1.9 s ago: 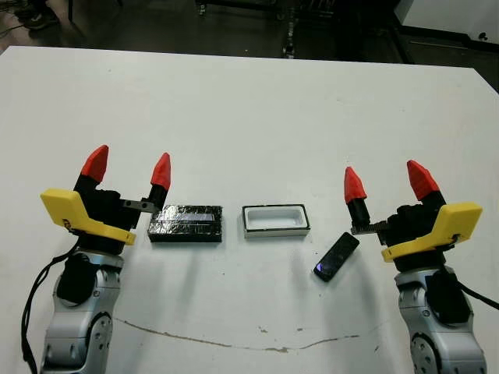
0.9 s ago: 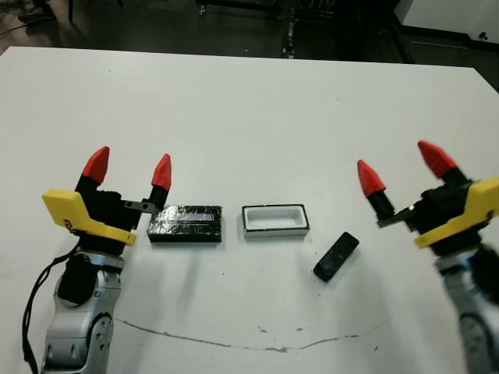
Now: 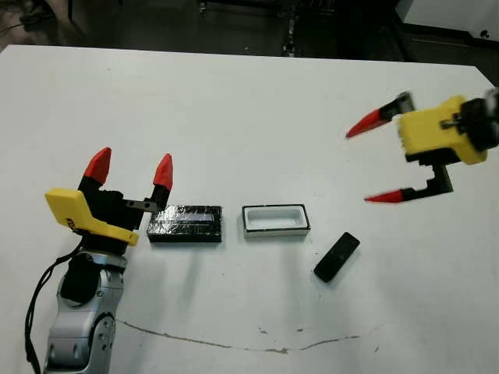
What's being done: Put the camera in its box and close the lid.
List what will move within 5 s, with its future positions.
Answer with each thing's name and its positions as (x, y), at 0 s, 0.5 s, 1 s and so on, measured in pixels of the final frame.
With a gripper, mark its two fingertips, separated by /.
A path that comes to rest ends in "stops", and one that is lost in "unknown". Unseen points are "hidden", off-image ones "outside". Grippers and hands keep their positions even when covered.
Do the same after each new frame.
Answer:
small black camera: (337, 256) (337, 256) (337, 256) (337, 256) (337, 256) (337, 256) (337, 256) (331, 251) (329, 248) (328, 206) (323, 182)
right gripper: (365, 199)/(347, 136) (373, 225)/(339, 173) (365, 240)/(332, 194) (354, 250)/(333, 222) (360, 261)/(333, 231) (365, 268)/(329, 227) (357, 264)/(325, 229) (346, 255)/(327, 234) (343, 252)/(329, 236) (342, 214)/(332, 196) (336, 194)/(330, 175)

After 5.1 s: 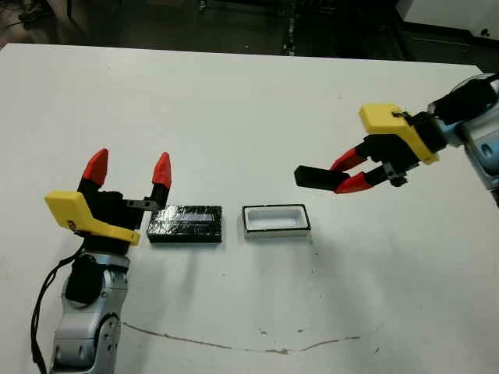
small black camera: (322, 178) (305, 185) (289, 194) (282, 200) (280, 201) (279, 203) (279, 208) (280, 210) (278, 213) (276, 215) (275, 217)
right gripper: (334, 192)/(329, 172) (316, 198)/(312, 179) (299, 209)/(296, 191) (292, 215)/(290, 198) (290, 215)/(288, 198) (288, 217)/(286, 200) (288, 222)/(286, 204) (289, 224)/(287, 206) (292, 228)/(289, 206) (295, 231)/(290, 207) (297, 233)/(291, 204)

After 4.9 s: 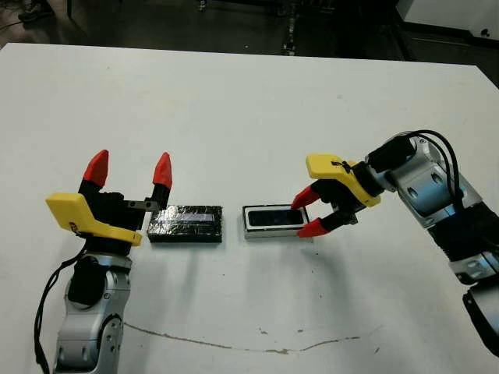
left gripper: (106, 150)/(167, 153) (107, 150)/(167, 153) (107, 150)/(167, 153) (104, 149)/(165, 153) (110, 143)/(167, 155) (147, 120)/(186, 167) (172, 139)/(175, 192) (187, 154)/(184, 206) (188, 168)/(183, 218) (188, 182)/(182, 231) (189, 192)/(183, 239)
right gripper: (297, 234)/(292, 207) (297, 230)/(291, 191) (293, 204)/(293, 157) (318, 167)/(337, 140) (382, 159)/(404, 156) (409, 172)/(414, 171) (403, 174)/(408, 173) (402, 174)/(406, 173) stops

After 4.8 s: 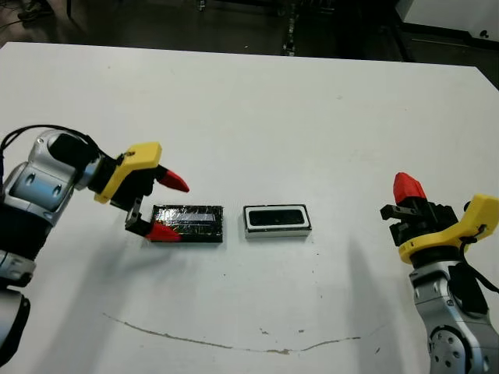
glossy black box lid: (186, 224) (186, 224) (186, 224) (186, 218) (187, 202) (200, 184) (217, 193) (234, 208) (244, 213) (249, 215) (255, 214)
left gripper: (189, 190)/(181, 238) (190, 195)/(186, 240) (192, 200)/(192, 241) (192, 198)/(195, 236) (190, 185)/(195, 222) (196, 169)/(210, 199) (211, 178)/(231, 205) (228, 193)/(247, 221) (238, 197)/(255, 226) (245, 199)/(259, 230) (252, 199)/(265, 229)
right gripper: (398, 173)/(403, 172) (397, 173)/(402, 172) (396, 174)/(401, 173) (395, 174)/(400, 173) (395, 174)/(399, 173) (394, 173)/(398, 173) (392, 173)/(397, 172) (390, 174)/(395, 173) stops

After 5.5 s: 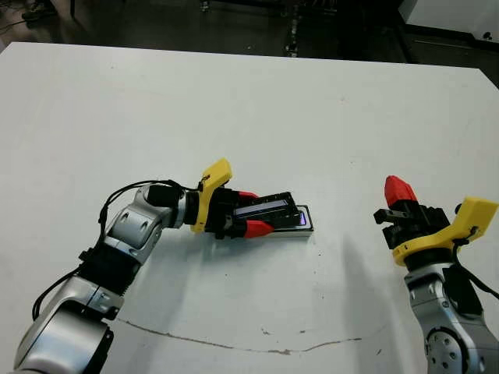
glossy black box lid: (264, 214) (269, 213) (275, 213) (284, 213) (288, 216) (287, 218) (287, 220) (283, 219) (277, 219) stops
left gripper: (260, 198)/(274, 229) (265, 198)/(279, 228) (271, 198)/(286, 227) (279, 198)/(296, 226) (285, 199)/(298, 229) (287, 201)/(298, 242) (289, 203)/(298, 254) (276, 202)/(285, 254) (257, 202)/(266, 253) (221, 163)/(243, 209) (186, 125)/(221, 164)

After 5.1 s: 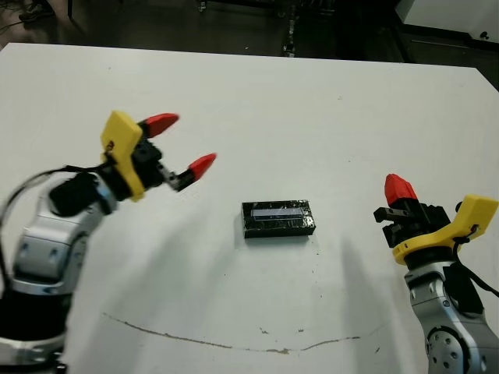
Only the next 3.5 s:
left gripper: (179, 117)/(216, 155) (254, 141)/(277, 164) (291, 182)/(299, 191) (296, 203)/(297, 206) (295, 203)/(296, 206) (276, 208)/(277, 212) (224, 158)/(227, 161) (144, 122)/(149, 125)
right gripper: (389, 175)/(394, 174) (389, 175)/(393, 174) (387, 176)/(392, 175) (387, 177)/(391, 176) (385, 177)/(390, 176) (383, 177)/(388, 177) (383, 176)/(388, 176) (397, 168)/(401, 167)

